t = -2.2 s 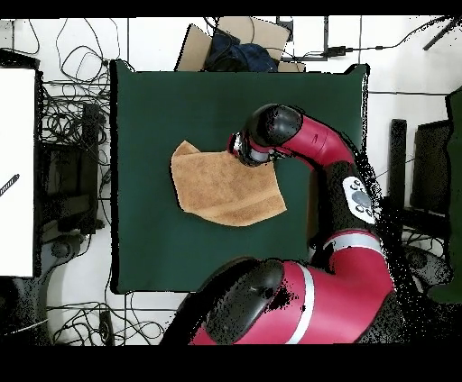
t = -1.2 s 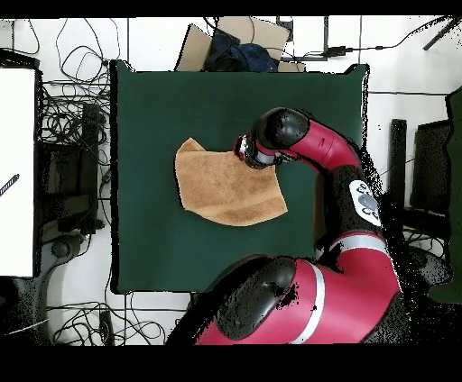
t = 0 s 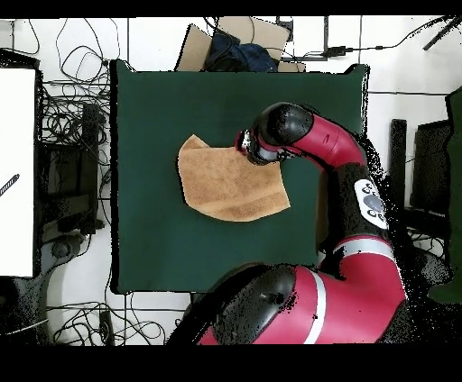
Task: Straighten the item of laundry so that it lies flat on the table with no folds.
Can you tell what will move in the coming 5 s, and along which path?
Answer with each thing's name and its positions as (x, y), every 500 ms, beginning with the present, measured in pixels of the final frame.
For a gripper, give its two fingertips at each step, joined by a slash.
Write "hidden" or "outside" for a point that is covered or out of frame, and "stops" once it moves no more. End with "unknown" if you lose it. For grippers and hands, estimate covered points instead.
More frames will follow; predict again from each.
tan towel: (232, 179) (233, 179) (233, 178) (234, 175) (235, 172) (236, 170) (236, 169) stops
gripper: (247, 153)/(247, 153) (247, 153)/(247, 153) (247, 152)/(247, 152) (246, 149)/(246, 149) (248, 145)/(248, 145) (248, 145)/(248, 145) (246, 144)/(251, 146) (242, 143)/(255, 146) (242, 143)/(256, 146) (232, 143)/(246, 146) (219, 158)/(233, 159)

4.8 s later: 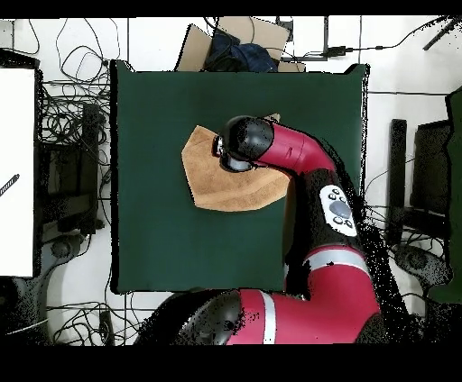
gripper: (224, 151)/(238, 153) (218, 161)/(232, 163) (219, 166)/(233, 168) (215, 176)/(229, 178) (209, 177)/(223, 179) (207, 176)/(222, 178) (207, 176)/(221, 178) (204, 179)/(218, 181) stops

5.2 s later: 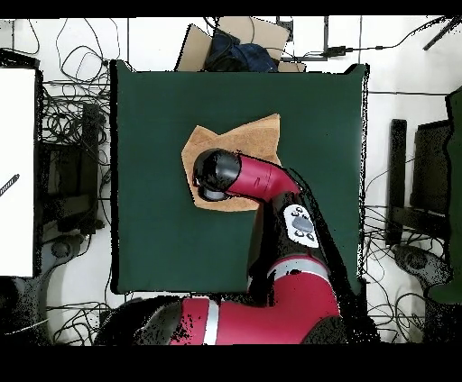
gripper: (206, 182)/(220, 183) (204, 180)/(218, 181) (202, 187)/(216, 188) (198, 196)/(211, 197) (189, 205)/(203, 207) (189, 207)/(202, 209) (194, 207)/(207, 210) (193, 203)/(205, 206) stops

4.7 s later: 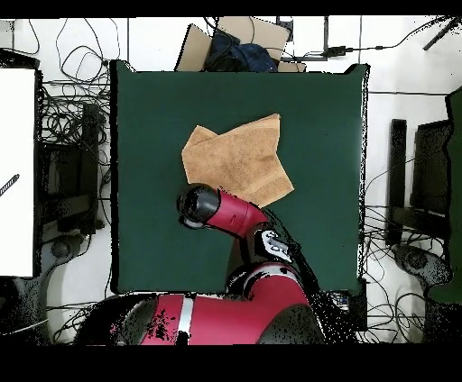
tan towel: (238, 166) (238, 166) (238, 166) (238, 166) (238, 166) (237, 166) (237, 166) (236, 166) (233, 169) (228, 174) (227, 175)
gripper: (189, 205)/(202, 208) (190, 204)/(203, 207) (190, 204)/(203, 207) (193, 205)/(205, 209) (193, 205)/(205, 209) (196, 206)/(203, 208) (200, 207)/(200, 207) (200, 206)/(200, 206) (194, 211)/(194, 211) (185, 215)/(186, 215) (188, 214)/(188, 214)

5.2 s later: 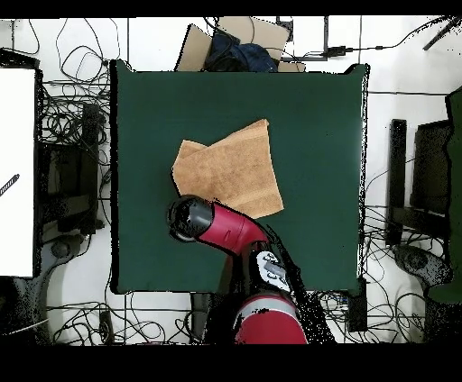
tan towel: (227, 175) (228, 175) (231, 175) (232, 176) (233, 178) (228, 184) (220, 193) (217, 195) stops
gripper: (190, 214)/(190, 214) (192, 214)/(192, 214) (199, 210)/(199, 210) (207, 211)/(207, 211) (204, 222)/(204, 222) (190, 230)/(191, 230) (177, 236)/(178, 236) (172, 236)/(184, 239) (171, 238)/(183, 242) (171, 235)/(184, 240) (170, 226)/(183, 230)

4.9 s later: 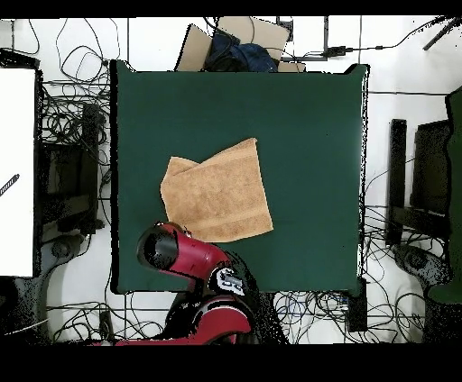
gripper: (171, 227)/(183, 231) (168, 225)/(180, 229) (166, 226)/(180, 230) (166, 213)/(180, 218) (165, 195)/(179, 199) (167, 191)/(181, 195) (170, 192)/(183, 196) (170, 192)/(184, 196) (171, 193)/(184, 197) (166, 191)/(180, 195) (162, 185)/(176, 189)

